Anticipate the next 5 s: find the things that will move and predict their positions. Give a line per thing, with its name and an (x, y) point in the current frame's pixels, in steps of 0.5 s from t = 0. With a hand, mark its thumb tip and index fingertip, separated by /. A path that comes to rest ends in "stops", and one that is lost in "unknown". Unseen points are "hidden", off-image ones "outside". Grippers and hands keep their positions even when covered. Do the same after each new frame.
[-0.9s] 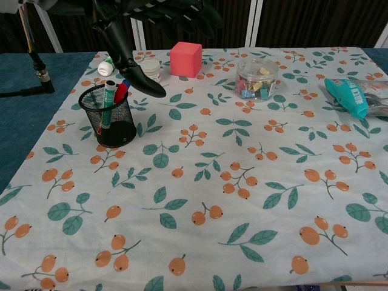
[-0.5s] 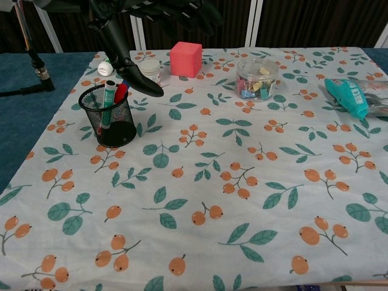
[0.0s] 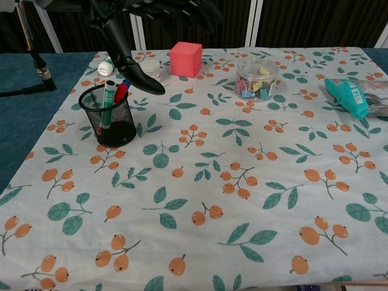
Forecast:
green and white marker with black cap: (108, 108) (108, 108) (108, 108) (108, 108) (108, 108) (108, 108) (108, 108) (110, 109) (109, 102) (97, 51) (50, 16)
white marker with blue cap: (113, 104) (113, 104) (113, 104) (113, 104) (113, 104) (113, 104) (114, 104) (115, 105) (114, 101) (111, 96) (113, 102)
five-fingered robot hand: (163, 92)/(221, 21) (123, 62)/(158, 9) (79, 83)/(108, 47) (78, 99)/(97, 80) (104, 99)/(112, 82) (103, 99)/(105, 91) (107, 97)/(106, 91) (110, 98)/(109, 92) (105, 90)/(104, 84) (89, 33)/(90, 25) (41, 0)/(47, 0)

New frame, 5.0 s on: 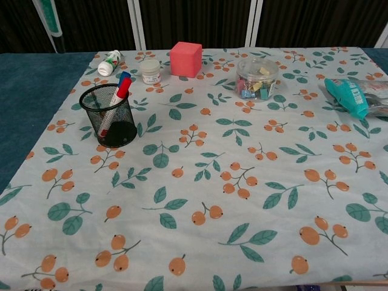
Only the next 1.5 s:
green and white marker with black cap: (50, 16) (1, 68) (50, 118) (53, 153)
five-fingered robot hand: (41, 0)/(47, 0) (0, 53)/(0, 49) (45, 116)/(50, 109) (44, 122)/(85, 89)

